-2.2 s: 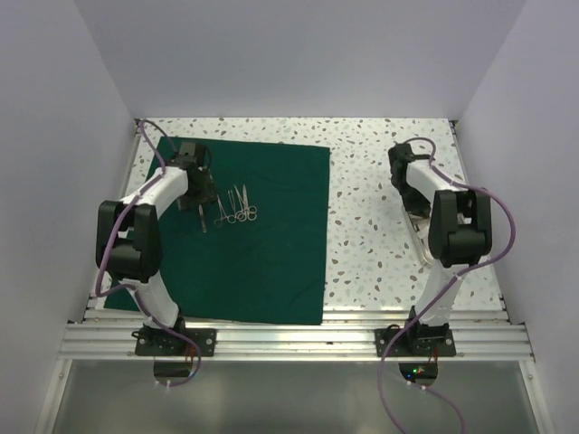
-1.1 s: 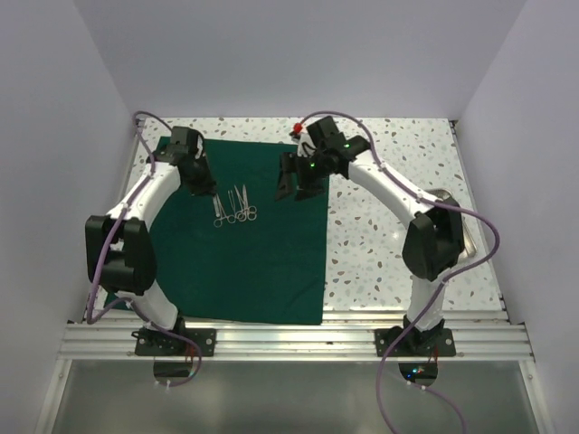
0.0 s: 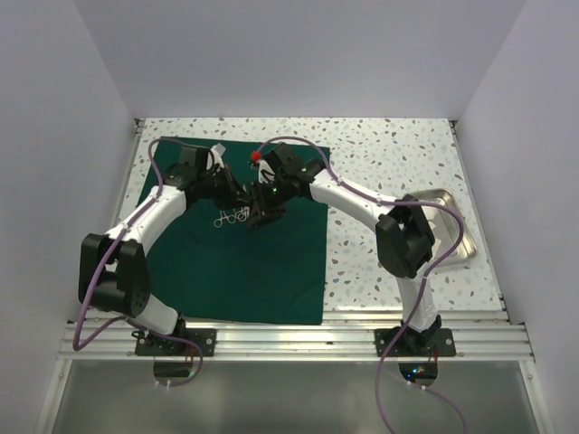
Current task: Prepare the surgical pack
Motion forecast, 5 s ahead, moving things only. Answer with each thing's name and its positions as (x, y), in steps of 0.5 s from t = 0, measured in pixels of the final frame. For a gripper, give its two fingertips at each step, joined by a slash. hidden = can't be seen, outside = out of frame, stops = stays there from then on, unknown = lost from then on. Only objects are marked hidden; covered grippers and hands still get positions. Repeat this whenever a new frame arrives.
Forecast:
flat steel scalpel handle: (251, 211) (322, 213) (411, 221) (433, 241) (433, 246) (433, 246) (433, 246) (433, 246) hidden hidden hidden
steel tweezers: (232, 203) (232, 203) (232, 203) (232, 203) (232, 203) (232, 203) (235, 202) (260, 200) (282, 200) hidden hidden
robot's left gripper: (253, 202)/(253, 202) (234, 186)/(250, 177) (224, 196)/(239, 190) (225, 200)/(242, 195) (227, 201)/(238, 198) (228, 204)/(235, 203) (233, 206)/(233, 206) (264, 195)/(264, 195) (285, 199)/(285, 199) (283, 200)/(288, 197) (249, 198)/(261, 195)
robot's right gripper: (249, 226)/(255, 225) (293, 221)/(293, 221) (420, 221)/(420, 221) (438, 245)/(443, 244) (431, 222)/(447, 222) (401, 210)/(418, 211) (370, 203)/(386, 204) (305, 187)/(323, 194) (284, 186)/(296, 194) (294, 194)/(294, 194) (414, 217)/(414, 217)

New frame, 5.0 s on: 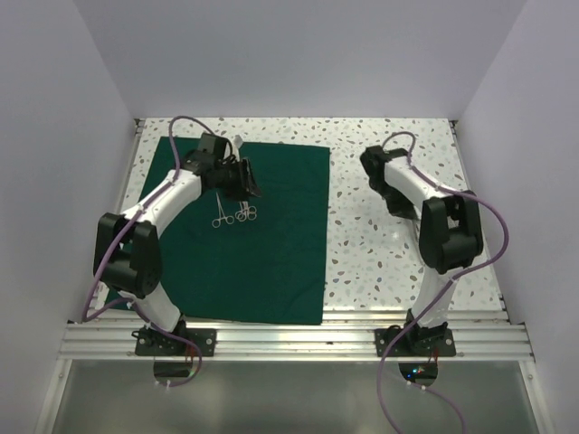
robot's left gripper: (249, 198)/(261, 195) (219, 205)/(235, 201) (210, 205)/(225, 202) (219, 207)/(231, 204) (232, 206)/(246, 201) (239, 203)/(244, 201) (244, 198)/(244, 198) (240, 203)/(245, 201) (241, 204)/(251, 201) (242, 204)/(245, 204) (243, 204)/(244, 204)
robot's right gripper: (415, 217)/(415, 217) (431, 221)/(438, 218) (386, 196)/(409, 192) (360, 208)/(383, 206) (358, 210)/(381, 209) (358, 211)/(380, 210) (351, 208)/(374, 206) (319, 202)/(341, 202) (320, 210)/(341, 210) stops

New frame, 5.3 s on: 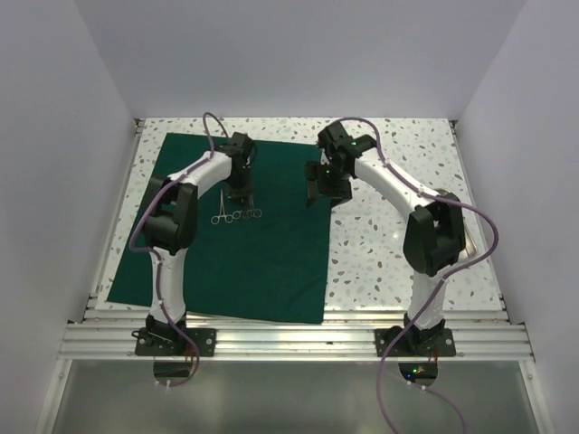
small steel scissors: (242, 205) (244, 211) (245, 216) (246, 219) (247, 220) (247, 220) (249, 220) (253, 220) (261, 218) (284, 213) (307, 207)
robot's left gripper: (242, 204)/(244, 204) (243, 209)/(245, 209) (248, 212)/(248, 212) (238, 226)/(242, 226) (235, 226)/(238, 226) (237, 231)/(238, 231) (240, 228)/(240, 228) (245, 222)/(245, 222) (246, 223)/(246, 223) (248, 223)/(248, 223) (242, 213)/(251, 212)
robot's right gripper: (309, 205)/(330, 206) (278, 193)/(296, 200) (257, 197)/(270, 204) (268, 213)/(282, 219) (273, 212)/(287, 217) (274, 212)/(288, 217) (266, 206)/(282, 212) (257, 215)/(273, 222) (252, 216)/(266, 224) (251, 219)/(257, 222) (267, 224)/(269, 225)

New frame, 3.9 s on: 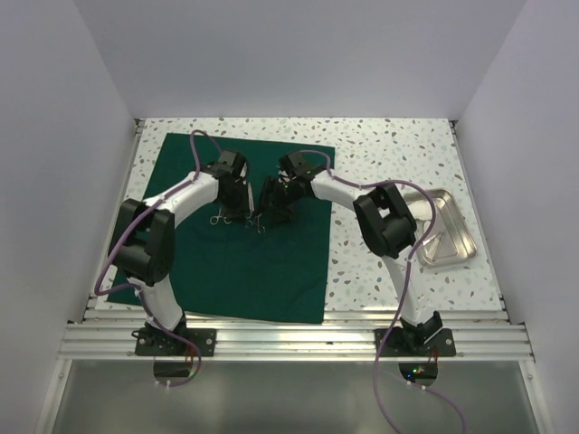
small steel scissors: (255, 220) (278, 214) (301, 208) (347, 196) (386, 216) (425, 237) (432, 241) hidden (432, 241) stops
straight steel scissors: (252, 203) (252, 203) (252, 203) (252, 203) (252, 203) (252, 203) (252, 203) (251, 204) (251, 211) (255, 218) (259, 217)
robot's left gripper: (246, 222)/(246, 222) (248, 223)/(248, 223) (247, 218)/(250, 218) (217, 196)/(230, 193) (239, 189)/(252, 186) (241, 194)/(257, 192) (243, 200)/(253, 199) (252, 198)/(252, 198) (253, 204)/(253, 204) (259, 210)/(259, 210) (261, 210)/(263, 210)
robot's right gripper: (253, 217)/(268, 224) (248, 217)/(259, 222) (258, 222)/(259, 222) (355, 192)/(356, 192) (435, 219)/(436, 219) (428, 216)/(445, 215) (385, 204)/(404, 204) (319, 201)/(342, 201) (278, 191)/(291, 199) (256, 196)/(267, 203) (258, 204)/(258, 204)

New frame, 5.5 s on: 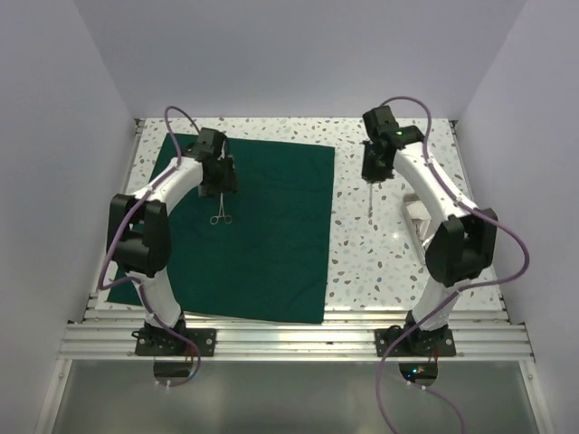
straight steel scissors: (370, 198) hidden hidden hidden (441, 235) (441, 235) (441, 235) hidden hidden hidden hidden
slender steel forceps: (222, 209) (222, 209) (222, 209) (222, 209) (227, 215) (233, 219) (236, 222) (300, 205) (395, 196) (426, 226) (428, 230)
robot's left gripper: (215, 196)/(234, 192) (208, 199)/(231, 195) (215, 201)/(228, 200) (224, 201)/(225, 201) (229, 203)/(229, 203) (235, 211)/(235, 211) (238, 211)/(238, 211) (225, 202)/(244, 197) (219, 209)/(238, 203) (237, 215)/(254, 212) (246, 222)/(263, 220)
robot's right gripper: (368, 182)/(368, 182) (439, 207)/(439, 207) (414, 202)/(432, 199) (343, 191)/(362, 189) (270, 202)/(285, 207) (240, 216)/(252, 221) (232, 224)/(239, 226) (260, 226)/(260, 226) (427, 195)/(427, 195) (433, 222)/(448, 219) (436, 210)/(458, 211)

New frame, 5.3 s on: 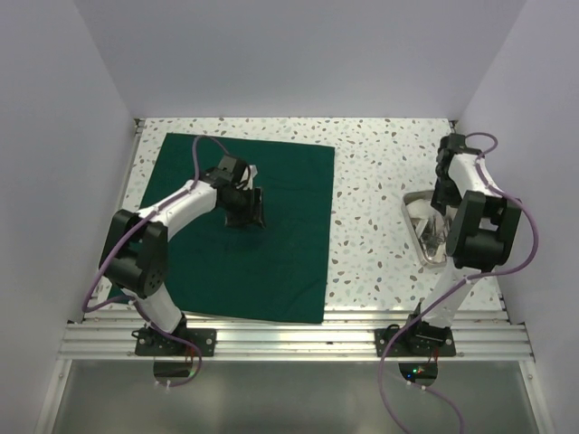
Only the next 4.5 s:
flat steel scalpel handle: (433, 246) (440, 245) (440, 245) (440, 245) (425, 243) (404, 233) (400, 220) (320, 228) (277, 237) (263, 238)
steel tweezers: (429, 237) (435, 236) (435, 236) (435, 236) (419, 233) (402, 224) (399, 211) (317, 217) (276, 226) (263, 228)
small steel scissors: (432, 241) (439, 240) (439, 240) (439, 240) (428, 237) (407, 229) (406, 215) (329, 222) (287, 232) (274, 234)
straight steel scissors: (441, 235) (446, 234) (446, 234) (446, 234) (433, 232) (412, 227) (409, 213) (332, 222) (291, 231) (278, 233)
slender steel forceps: (428, 230) (435, 230) (435, 230) (435, 230) (415, 228) (394, 219) (392, 198) (314, 209) (273, 219) (261, 222)
green surgical drape: (233, 229) (233, 229) (233, 229) (233, 229) (234, 229) (242, 228) (261, 224) stops
steel tray: (439, 228) (445, 227) (445, 227) (444, 227) (426, 225) (406, 217) (405, 203) (324, 209) (282, 218) (270, 221)
white gauze pad: (421, 210) (427, 208) (427, 208) (426, 208) (414, 205) (413, 197) (414, 182) (337, 188) (297, 198) (283, 202)
robot's left gripper: (248, 228)/(264, 226) (249, 234)/(265, 233) (254, 232)/(270, 231) (255, 229)/(271, 229) (263, 236)/(278, 234) (292, 229)/(305, 225) (310, 210)/(325, 207) (192, 175)/(212, 163) (182, 209)/(202, 199) (191, 216)/(211, 209)
robot's right gripper: (446, 214)/(468, 217) (443, 221)/(461, 225) (451, 213)/(474, 219) (448, 217)/(472, 222) (441, 226)/(448, 228) (429, 229)/(430, 229) (426, 217)/(427, 218) (336, 220)/(337, 221) (302, 232)/(303, 233) (280, 226)/(303, 240)

